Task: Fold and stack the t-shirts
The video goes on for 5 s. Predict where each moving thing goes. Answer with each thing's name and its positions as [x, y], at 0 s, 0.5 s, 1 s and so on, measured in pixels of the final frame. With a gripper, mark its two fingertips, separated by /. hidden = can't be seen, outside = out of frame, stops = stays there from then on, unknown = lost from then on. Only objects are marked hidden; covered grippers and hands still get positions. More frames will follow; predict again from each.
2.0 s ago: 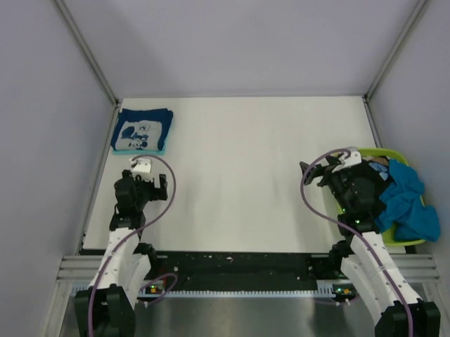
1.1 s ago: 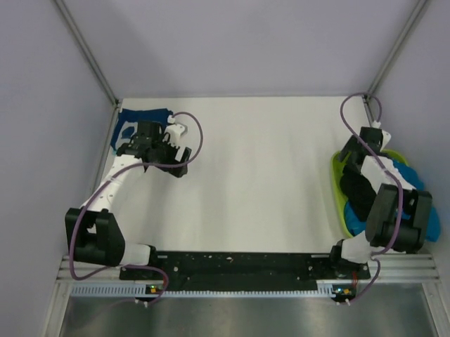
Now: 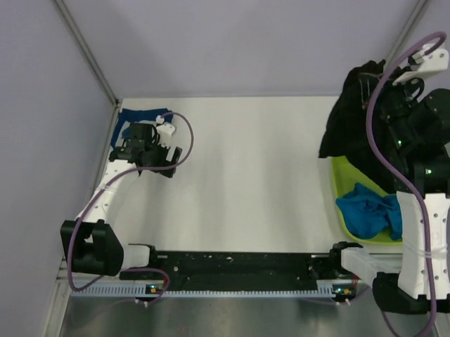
black t-shirt: [366, 128] [257, 129] [225, 213] [226, 215] [228, 211] [236, 202] [236, 202] [236, 202] [238, 177] [266, 136] [256, 175]
robot's left gripper: [154, 162]/[175, 171] [141, 159]/[163, 165] [125, 158]/[149, 161] [186, 192]/[195, 211] [196, 230]/[196, 230] [175, 174]/[183, 186] [195, 187]/[201, 203] [185, 191]/[185, 191] [157, 143]/[157, 143] [108, 131]/[108, 131] [103, 134]/[103, 134]
robot's right gripper: [365, 72]/[367, 72] [262, 105]/[262, 104] [223, 120]/[229, 111] [263, 166]/[276, 162] [277, 178]/[277, 178] [299, 183]/[308, 182] [277, 138]/[289, 134] [269, 146]/[269, 145] [293, 97]/[294, 96] [408, 72]/[409, 71] [422, 63]/[423, 62]

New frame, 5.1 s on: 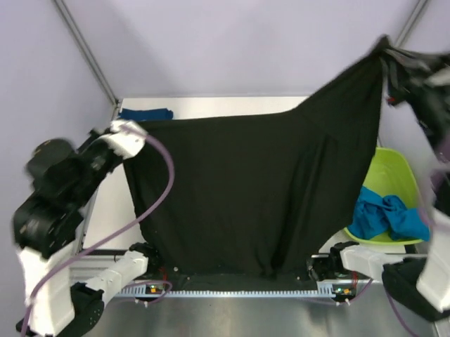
black t-shirt: [253, 184] [241, 190] [240, 163] [241, 157] [242, 156] [243, 156] [241, 149] [237, 147] stops
robot's left gripper: [119, 128]/[119, 128] [173, 126]/[173, 126] [174, 110]/[174, 110] [159, 85]/[170, 99] [164, 143]/[173, 161] [161, 180]/[164, 196] [158, 187]/[158, 187] [161, 197]/[161, 197] [161, 193]/[161, 193] stops
robot's right gripper: [380, 44]/[382, 44] [281, 93]/[282, 93] [287, 74]/[287, 74] [283, 72]/[306, 63] [292, 136]/[309, 135] [295, 203]/[304, 204] [316, 179]/[317, 179] [309, 154]/[310, 154] [287, 136]/[297, 136] [301, 167]/[313, 168] [292, 172]/[301, 173]

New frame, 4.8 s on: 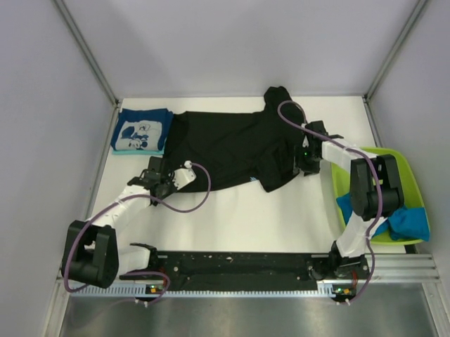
black t-shirt: [236, 147] [236, 147] [239, 151] [242, 165] [241, 170] [240, 168] [240, 167] [241, 163] [242, 159] [241, 156] [241, 154]
robot's left gripper: [161, 192]/[161, 192] [160, 191]/[160, 191] [158, 195]/[158, 195] [160, 208]/[160, 208] [158, 205]/[160, 211] [156, 215]/[158, 225] [156, 225]/[156, 225] [155, 199]/[155, 199] [159, 177]/[159, 177] [161, 170]/[161, 170] [157, 157]/[158, 159]
robot's right gripper: [294, 173]/[303, 175] [291, 171]/[292, 171] [304, 181]/[305, 181] [318, 212]/[319, 212] [308, 189]/[309, 189] [318, 176]/[318, 176] [324, 177]/[325, 177] [317, 173]/[318, 173] [307, 143]/[307, 143] [307, 130]/[307, 130] [301, 125]/[301, 124]

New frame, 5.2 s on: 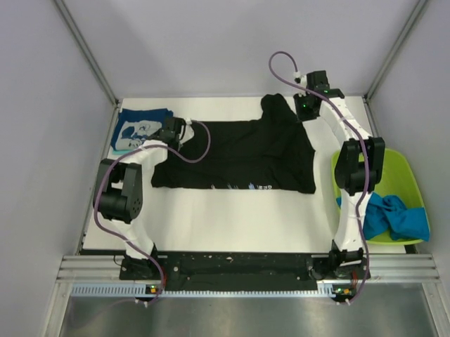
black t-shirt: [240, 152] [240, 152] [240, 152] [240, 155] [236, 173] [233, 193] [231, 196] stops
robot's left gripper: [149, 142]/[156, 152] [155, 170]/[160, 180] [159, 179]/[161, 186] [155, 188]/[155, 188] [141, 195]/[141, 195] [131, 208]/[132, 223] [215, 167]/[216, 172] [274, 201]/[274, 211] [271, 201]/[271, 201] [257, 182]/[257, 182] [240, 168]/[245, 174]
robot's right gripper: [297, 121]/[301, 120] [301, 140]/[314, 140] [307, 188]/[320, 189] [311, 191]/[311, 191] [312, 204]/[313, 204] [311, 224]/[326, 227] [294, 214]/[296, 215] [294, 216]/[302, 219] [296, 219]/[297, 219] stops

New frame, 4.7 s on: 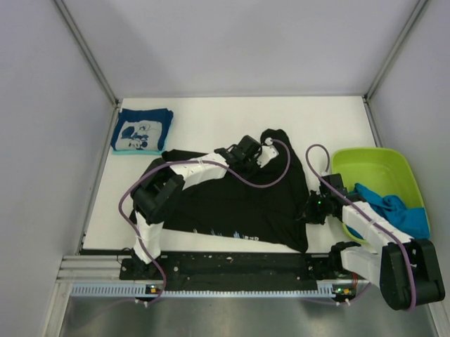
black t-shirt: [231, 196] [231, 196] [231, 196] [231, 196] [231, 196] [229, 199] [227, 204] [224, 208] [224, 209] [224, 206] [224, 205]
robot's left gripper: [250, 176]/[250, 176] [232, 164]/[238, 170] [168, 156]/[178, 164] [153, 149]/[164, 154] [165, 153]/[167, 154] [158, 149]/[158, 149] [143, 163]/[143, 163] [139, 180]/[139, 180] [141, 198]/[141, 198] [140, 129]/[140, 129] [150, 149]/[157, 155]
robot's right gripper: [298, 219]/[298, 219] [297, 216]/[302, 219] [298, 170]/[312, 174] [275, 124]/[286, 125] [275, 134]/[275, 134] [282, 134]/[282, 135] [296, 171]/[296, 171] [295, 216]/[295, 217] [295, 224]/[296, 224] [302, 170]/[302, 170] [300, 174]/[301, 174]

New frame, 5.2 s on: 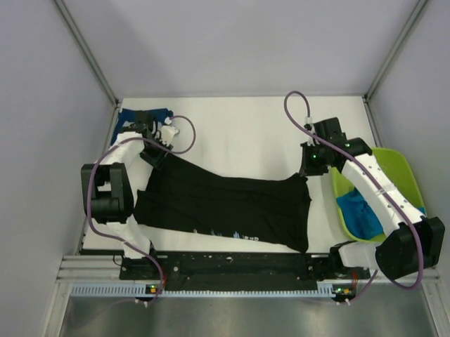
robot's left gripper: [155, 163]/[161, 167] [157, 180]/[160, 181] [151, 177]/[151, 177] [141, 173]/[147, 177] [171, 145]/[172, 158] [169, 145]/[169, 162] [166, 154]/[166, 154] [152, 176]/[152, 176] [152, 147]/[152, 147] [148, 176]/[148, 176] [145, 187]/[145, 187]
robot's right gripper: [300, 174]/[301, 174] [300, 179]/[301, 179] [302, 180]/[302, 180] [302, 181]/[303, 181] [302, 181]/[303, 181] [301, 181]/[302, 181] [300, 182]/[301, 182] [293, 209]/[293, 209] [298, 142]/[298, 142] [293, 178]/[293, 178] [296, 215]/[296, 215]

